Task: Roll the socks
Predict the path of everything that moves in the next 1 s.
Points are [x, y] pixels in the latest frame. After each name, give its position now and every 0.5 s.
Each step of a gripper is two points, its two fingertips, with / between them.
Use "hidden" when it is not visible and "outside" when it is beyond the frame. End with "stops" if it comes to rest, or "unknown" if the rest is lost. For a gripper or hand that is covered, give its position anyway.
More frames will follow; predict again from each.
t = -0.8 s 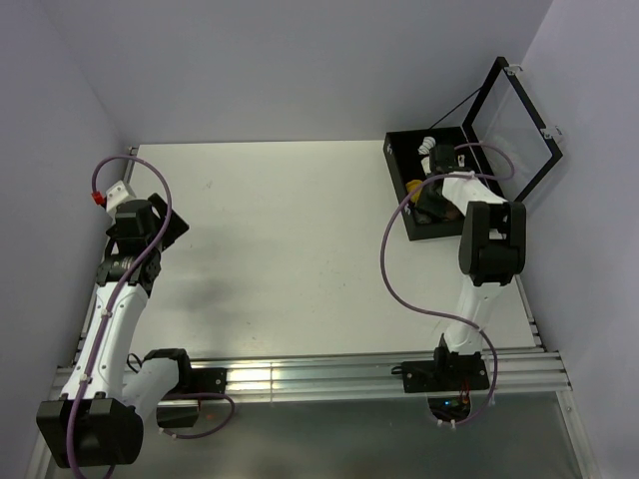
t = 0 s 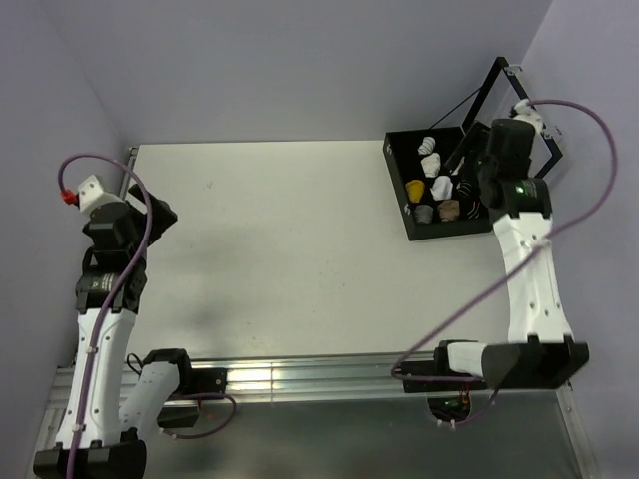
robot's left gripper: [135, 226]/[164, 203] [59, 222]/[95, 191] [34, 262]/[70, 228]
robot's right gripper: [456, 157]/[485, 172] [518, 196]/[560, 220] [534, 243]/[575, 263]

